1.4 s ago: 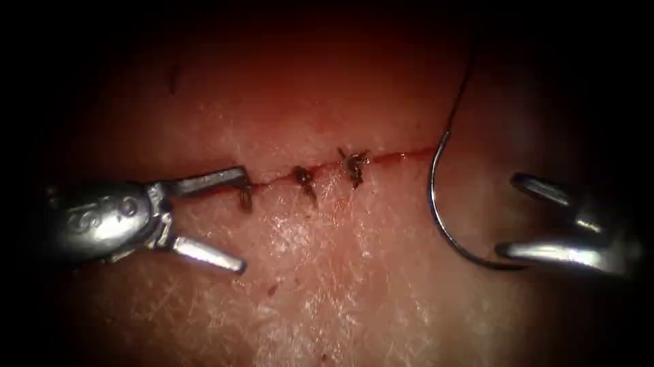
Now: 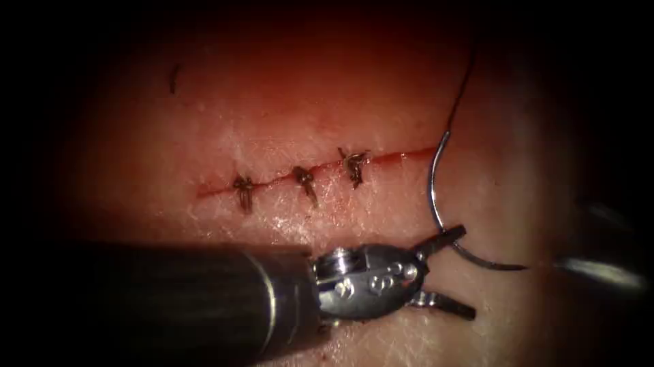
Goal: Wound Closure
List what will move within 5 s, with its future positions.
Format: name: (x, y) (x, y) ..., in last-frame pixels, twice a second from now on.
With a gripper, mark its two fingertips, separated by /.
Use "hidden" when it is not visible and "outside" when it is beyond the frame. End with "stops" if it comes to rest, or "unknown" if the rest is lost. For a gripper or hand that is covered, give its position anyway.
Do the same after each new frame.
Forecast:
curved suture needle: (450, 218) (441, 223) (432, 227) (416, 231) (372, 237) (327, 242) (319, 227) (335, 198) (351, 170) (358, 158) (360, 159)
left gripper: (463, 230)/(474, 315) (472, 236)/(479, 297) (482, 241)/(484, 279) (480, 248)/(478, 268) (435, 265)/(428, 286) (389, 283)/(377, 304) (377, 276)/(358, 314) (388, 255)/(362, 320) (398, 233)/(365, 326) (399, 218)/(370, 307) (393, 206)/(377, 273)
right gripper: (582, 204)/(560, 264) (584, 211)/(564, 264) (586, 218)/(567, 263) (564, 212)/(547, 253) (446, 152)/(430, 204) (328, 91)/(313, 154) (292, 65)/(279, 123) (309, 62)/(300, 103) (327, 59)/(321, 83) (333, 57)/(327, 73) (331, 55)/(324, 70)

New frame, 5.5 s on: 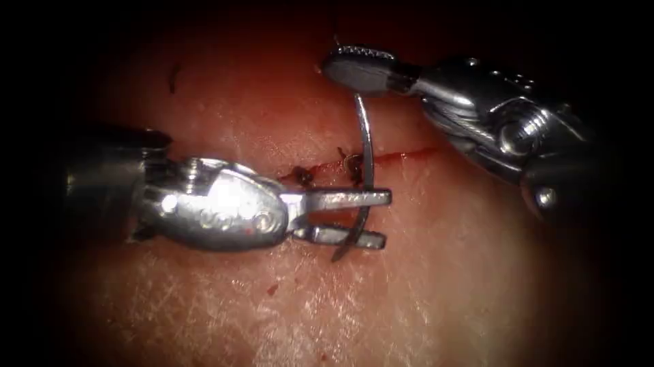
curved suture needle: (362, 159) (352, 158) (343, 157) (337, 159) (343, 173) (349, 180) (361, 184) (399, 189) (444, 135) (434, 81) (413, 66)
left gripper: (390, 197)/(385, 242) (381, 206)/(375, 243) (371, 215)/(366, 244) (364, 226)/(359, 248) (372, 239)/(365, 261) (374, 238)/(365, 268) (368, 213)/(346, 288) (372, 202)/(345, 308) (393, 211)/(376, 305) (392, 192)/(391, 260) (387, 205)/(391, 242)
right gripper: (330, 54)/(322, 67) (340, 61)/(331, 83) (349, 68)/(339, 99) (355, 80)/(345, 117) (341, 110)/(332, 145) (319, 129)/(312, 161) (328, 124)/(326, 148) (360, 123)/(364, 146) (420, 66)/(421, 89) (423, 17)/(419, 38) (409, 7)/(400, 31)

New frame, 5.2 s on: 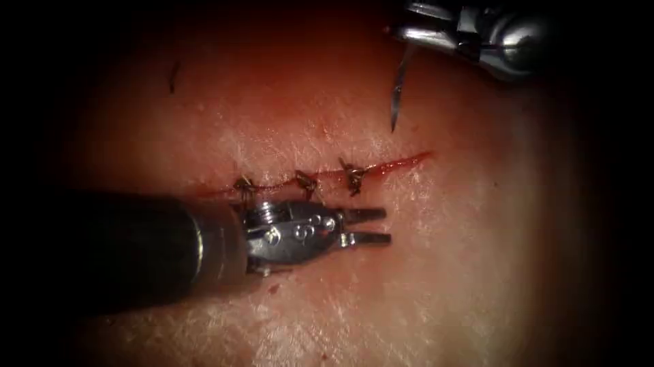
curved suture needle: (405, 63) (405, 85) (399, 89) (393, 106) (396, 127) (393, 141) (391, 166) (388, 189) (396, 190) (408, 159) (408, 131)
right gripper: (404, 7)/(391, 32) (391, 42)/(383, 68) (383, 46)/(374, 70) (371, 66)/(365, 89) (364, 94)/(358, 114) (359, 108)/(354, 132) (361, 135)/(356, 158) (358, 157)/(355, 179) (370, 160)/(365, 185) (384, 127)/(376, 154) (381, 101)/(377, 128)

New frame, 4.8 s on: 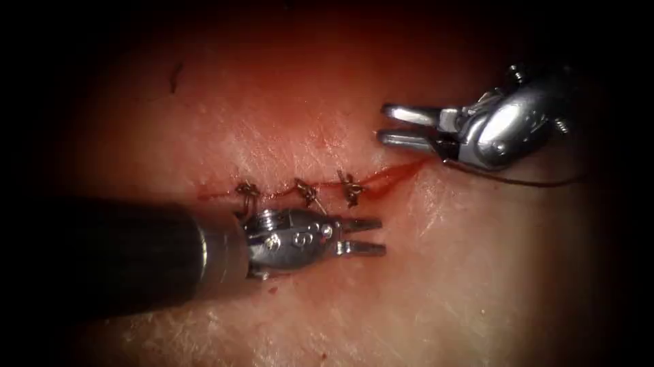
curved suture needle: (409, 141) (405, 122) (396, 122) (390, 112) (386, 108) (380, 103) (378, 106) (376, 107) (376, 105) stops
right gripper: (383, 109)/(377, 137) (377, 94)/(374, 120) (364, 94)/(364, 119) (360, 75)/(361, 102) (363, 63)/(364, 89) (355, 53)/(355, 78) (347, 47)/(347, 71) (342, 47)/(342, 69) (342, 44)/(342, 64) (339, 43)/(340, 60) (334, 44)/(334, 57)

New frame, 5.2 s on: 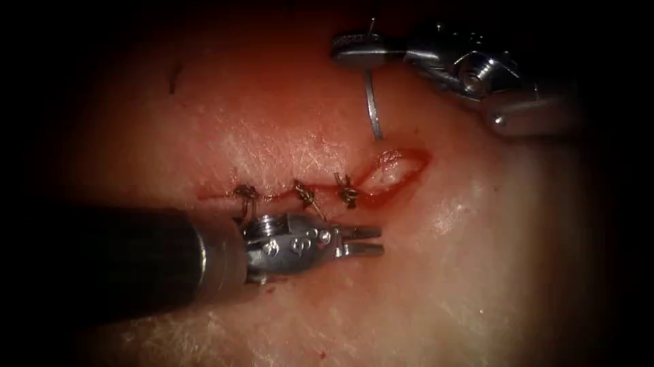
curved suture needle: (372, 101) (375, 128) (382, 148) (390, 168) (394, 179) (394, 175) (394, 174) (391, 173) (385, 180) (409, 234) (428, 214)
left gripper: (381, 232)/(383, 250) (380, 232)/(382, 250) (382, 233)/(384, 250) (383, 234)/(385, 250) (389, 221)/(392, 256) (403, 195)/(406, 267) (423, 195)/(420, 258) (426, 178)/(422, 220) (433, 204)/(433, 224) (457, 268)/(455, 291) (480, 251)/(477, 279)
right gripper: (332, 43)/(332, 56) (327, 73)/(329, 88) (355, 95)/(361, 120) (384, 117)/(393, 153) (426, 124)/(438, 166) (474, 116)/(487, 157) (455, 133)/(466, 177) (453, 139)/(464, 183) (459, 135)/(470, 180) (462, 137)/(472, 180) (473, 139)/(487, 177)

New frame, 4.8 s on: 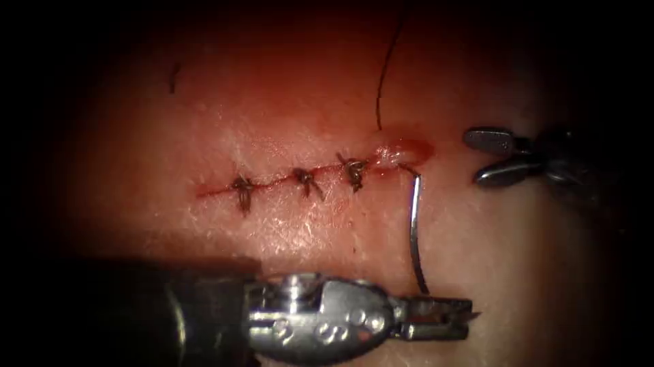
curved suture needle: (423, 267) (435, 135) (452, 86) (415, 169) (422, 188) (424, 192) (426, 196) (430, 192) (439, 162) (438, 156) (423, 144)
left gripper: (471, 306)/(468, 331) (493, 168)/(490, 199) (520, 112)/(516, 147) (464, 215)/(460, 244) (467, 234)/(461, 259) (467, 224)/(456, 275) (466, 213)/(451, 291) (456, 210)/(440, 299) (414, 223)/(409, 261) (393, 158)/(392, 167) (396, 144)/(395, 153)
right gripper: (464, 138)/(474, 180) (487, 141)/(505, 172) (508, 133)/(525, 155) (469, 117)/(489, 139) (421, 140)/(436, 161) (413, 143)/(425, 161) (405, 147)/(414, 161) (402, 141)/(409, 153) (419, 104)/(426, 121) (423, 95)/(428, 113) (414, 83)/(416, 102)

